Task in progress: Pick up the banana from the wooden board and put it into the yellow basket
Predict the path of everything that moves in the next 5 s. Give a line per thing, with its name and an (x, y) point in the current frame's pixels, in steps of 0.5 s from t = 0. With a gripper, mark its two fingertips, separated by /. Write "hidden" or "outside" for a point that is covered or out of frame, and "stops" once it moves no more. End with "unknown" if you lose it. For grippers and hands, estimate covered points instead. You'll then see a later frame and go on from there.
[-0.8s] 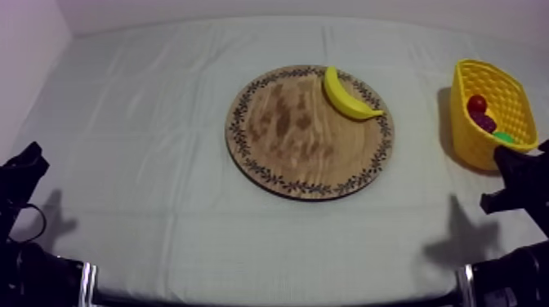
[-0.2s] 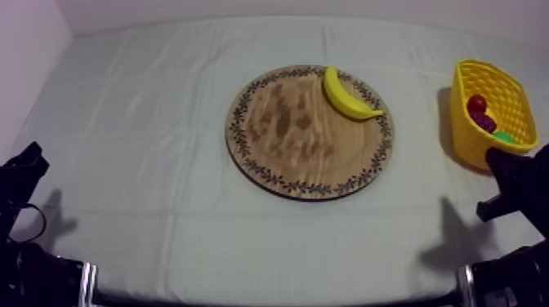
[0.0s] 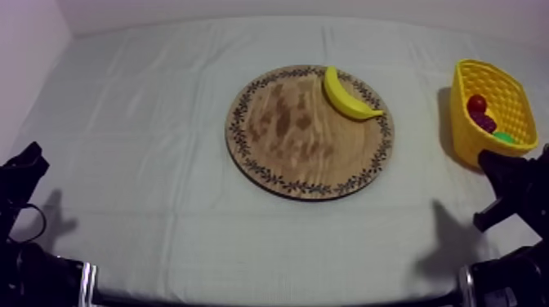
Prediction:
robot's right gripper: (485, 154)/(486, 154) (477, 161)/(477, 160) (476, 110)/(476, 110) (423, 44)/(423, 44) (375, 25)/(376, 24) (364, 21)/(379, 15) (349, 34)/(400, 20) (339, 48)/(388, 30) (330, 90)/(372, 67) (321, 110)/(360, 86) (324, 105)/(353, 86)

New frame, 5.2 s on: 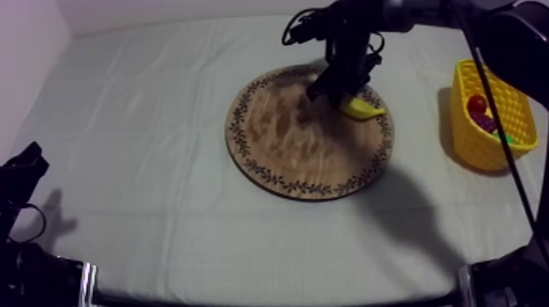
yellow banana: (349, 98) (352, 81) (366, 36) (384, 3) (456, 23) (533, 76) (517, 93) (490, 106) (484, 108) stops
small red fruit: (477, 105) (477, 105) (477, 105) (477, 105) (477, 105) (477, 105) (477, 105) (491, 109) stops
robot's right gripper: (329, 104)/(348, 91) (332, 92)/(347, 82) (348, 30)/(365, 19) outside (436, 8)/(455, 5) (519, 62)/(536, 63) (503, 76)/(521, 77) (474, 92)/(508, 94) (484, 79)/(520, 82) (526, 87)/(535, 87) (532, 122)/(533, 122)

